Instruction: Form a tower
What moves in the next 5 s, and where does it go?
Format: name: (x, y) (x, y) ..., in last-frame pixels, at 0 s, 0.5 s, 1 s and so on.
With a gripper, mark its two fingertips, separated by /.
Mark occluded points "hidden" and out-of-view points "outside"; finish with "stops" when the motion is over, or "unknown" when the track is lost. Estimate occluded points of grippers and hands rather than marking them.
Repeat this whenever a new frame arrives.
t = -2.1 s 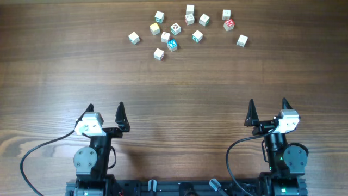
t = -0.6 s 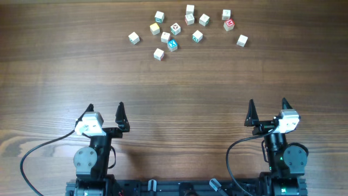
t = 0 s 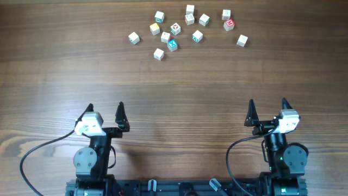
white block with red side: (159, 54) (159, 54) (159, 54) (159, 54) (159, 54) (159, 54) hidden hidden hidden hidden (241, 94)
robot's left gripper: (93, 104)/(121, 103) (86, 97)/(117, 98) (71, 15)/(109, 17) (131, 9)/(158, 14) (150, 42)/(171, 45) (152, 49)/(168, 52) (156, 54)/(163, 56) (167, 53)/(172, 54) (216, 91)/(222, 92) (233, 92)/(239, 92) (232, 91)/(243, 93)

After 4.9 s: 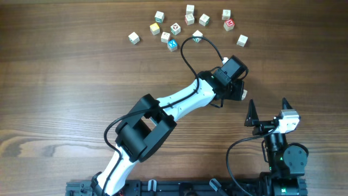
blue X block: (172, 45) (172, 45) (172, 45) hidden hidden hidden hidden hidden hidden hidden (243, 89)
robot's left gripper: (232, 91)/(243, 92) (211, 69)/(231, 72) (166, 31)/(189, 31) (170, 48)/(178, 46) (182, 42)/(187, 42) (226, 73)/(230, 76) (232, 84)/(236, 87) (240, 89)/(246, 94) (241, 89)/(246, 94) (237, 87)/(249, 99) (228, 67)/(247, 82)

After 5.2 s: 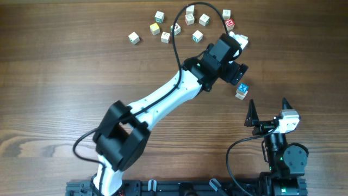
white block with green letter: (243, 40) (243, 40) (243, 40) (243, 40) (243, 40) (243, 40) (239, 41) (231, 43) (225, 45) (222, 47) (220, 50)
robot's left gripper: (221, 54)/(242, 69) (124, 27)/(156, 32) (114, 67)/(143, 62) (139, 54)/(167, 54) (150, 60)/(177, 59) stops
robot's right gripper: (251, 100)/(281, 99) (251, 100)/(281, 99) (251, 98)/(272, 96) (255, 56)/(282, 61) (240, 18)/(265, 25) (235, 28)/(253, 35) (240, 37)/(251, 41) (237, 42)/(245, 44) (217, 52)/(223, 54) (219, 51)/(231, 56) (216, 45)/(232, 33)

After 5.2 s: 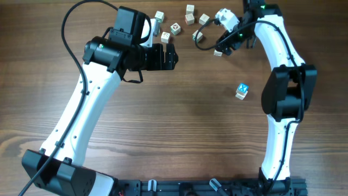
white block with green letter: (219, 51) hidden hidden hidden hidden (269, 40) (262, 55) (251, 64) (246, 70) (245, 77) (246, 79)
robot's right gripper: (216, 50)/(229, 34) (211, 54)/(216, 46) (213, 47)/(216, 42) (195, 29)/(199, 26) outside (272, 38)/(283, 33) (271, 55)/(281, 52) (236, 56)/(243, 53) (236, 71)/(242, 66) (239, 75)/(245, 71) (235, 81)/(240, 77)

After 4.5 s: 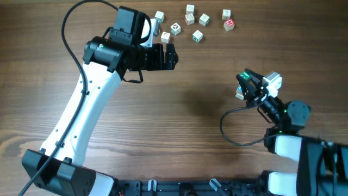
white block with green letter: (245, 77) (246, 79) (247, 81) (247, 82) (247, 82) (246, 84) stops
robot's right gripper: (239, 75)/(245, 71) (235, 81)/(240, 77) (242, 80)/(247, 77) (242, 80)/(247, 77) (242, 79)/(248, 75) (235, 84)/(252, 72) (245, 81)/(261, 69) (275, 48)/(287, 25) outside (232, 47)/(255, 40) (232, 69)/(252, 57)

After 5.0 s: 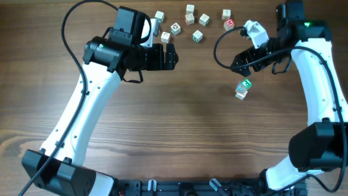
robot's right gripper: (232, 69)/(252, 57) (233, 83)/(250, 68) (232, 93)/(247, 80) (236, 91)/(248, 82) (238, 89)/(247, 82) (240, 88)/(246, 83) (241, 87)/(245, 84) (246, 77)/(251, 73) (241, 81)/(246, 77) (243, 90)/(247, 85) (241, 94)/(244, 89)

